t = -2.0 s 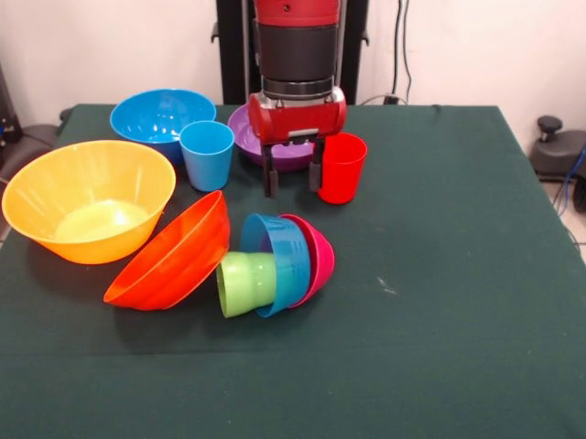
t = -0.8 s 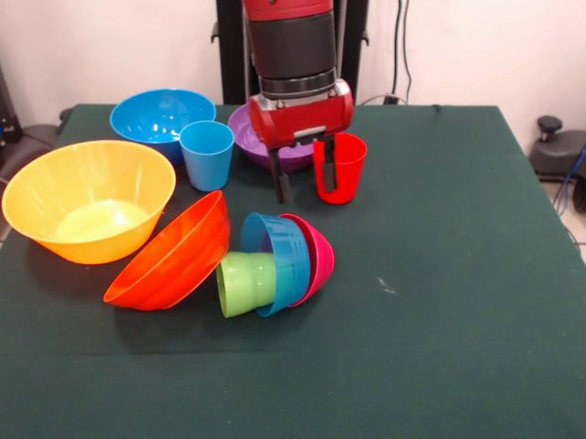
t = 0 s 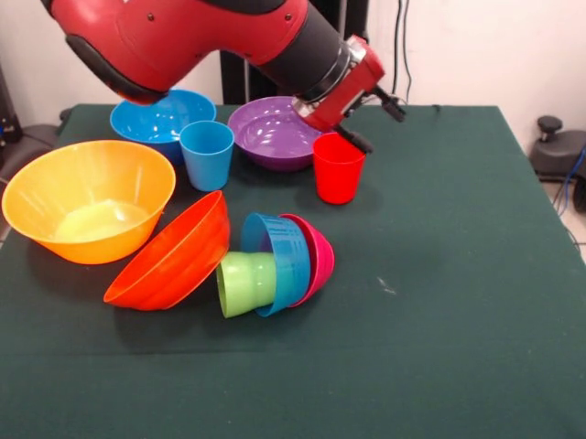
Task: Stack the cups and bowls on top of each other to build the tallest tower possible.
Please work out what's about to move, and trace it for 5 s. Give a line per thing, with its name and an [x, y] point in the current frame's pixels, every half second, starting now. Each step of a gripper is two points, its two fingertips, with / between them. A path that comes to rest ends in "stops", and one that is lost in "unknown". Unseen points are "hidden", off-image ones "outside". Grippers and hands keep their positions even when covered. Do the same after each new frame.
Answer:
translucent blue bowl: [276, 264] [276, 264] [276, 264] [276, 264] [276, 264] [276, 264] [276, 264] [276, 264] [276, 267] [278, 275] [279, 279]
gripper: [402, 119]/[377, 143] [413, 115]/[388, 141] [378, 127]/[351, 151] [365, 163]/[335, 188] [376, 170]/[348, 196] [365, 184]/[338, 210] [322, 174]/[299, 202] [318, 161]/[296, 190] [310, 186]/[286, 214] [297, 210]/[271, 240] [298, 212]/[274, 242]

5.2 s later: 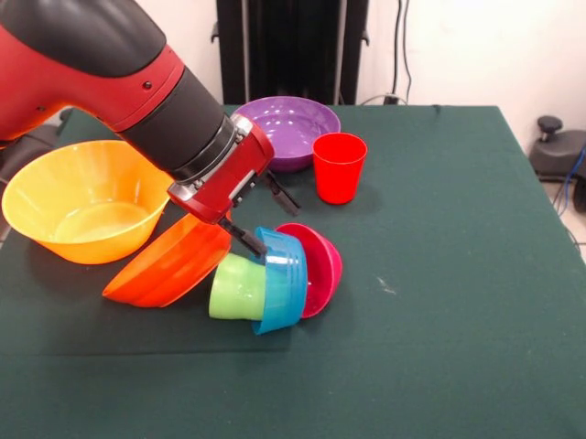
translucent blue bowl: [279, 280] [280, 280] [280, 283] [281, 288] [283, 238] [390, 216] [408, 216] stops
pink bowl: [309, 270] [312, 271] [317, 273] [317, 274] [329, 265] [370, 245] [345, 259] [331, 267] [331, 267] [331, 267] [347, 271]
green cup: [245, 289] [244, 290] [242, 293] [239, 300] [223, 309] [251, 301] [247, 304] [242, 310] [251, 308] [261, 306] [276, 323]
orange bowl: [170, 255] [170, 255] [168, 253] [163, 247] [180, 249] [186, 246] [187, 246] [188, 246] [191, 245] [198, 242] [216, 248]
gripper: [298, 212]/[274, 242] [299, 214]/[275, 244] [307, 223]/[284, 252] [307, 229]/[285, 257] [334, 191]/[315, 220] [411, 120]/[394, 150] [469, 111]/[452, 141] [457, 133]/[441, 162] [397, 186]/[378, 210] [404, 170]/[383, 190] [443, 129]/[419, 140]

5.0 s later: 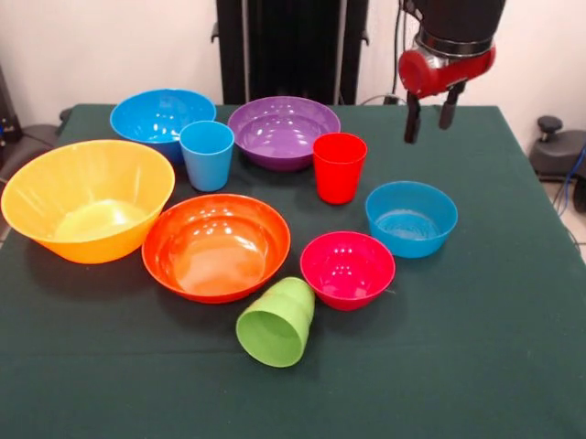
gripper: [443, 129]/[419, 140] [408, 145]/[382, 153] [380, 162]/[354, 169] [391, 165]/[367, 173] [383, 172]/[358, 180] [392, 159]/[363, 166] [413, 157]/[384, 163] [403, 183]/[374, 188] [385, 199]/[356, 204] [380, 212]/[352, 216] [381, 221]/[353, 225]

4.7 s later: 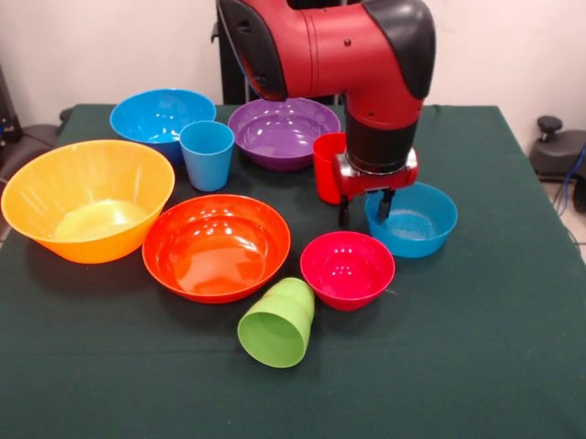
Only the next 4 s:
translucent blue bowl: [411, 219] [411, 218] [410, 218] [411, 212] [411, 189] [384, 191] [357, 214] [359, 234] [374, 247]
gripper: [381, 219]/[353, 223] [380, 222]/[354, 225] [372, 230]/[368, 231] [374, 224]/[372, 224] [369, 194]/[369, 194] [340, 202]/[340, 202] [309, 225]/[309, 225] [314, 249]/[314, 249] [329, 261]/[329, 261]

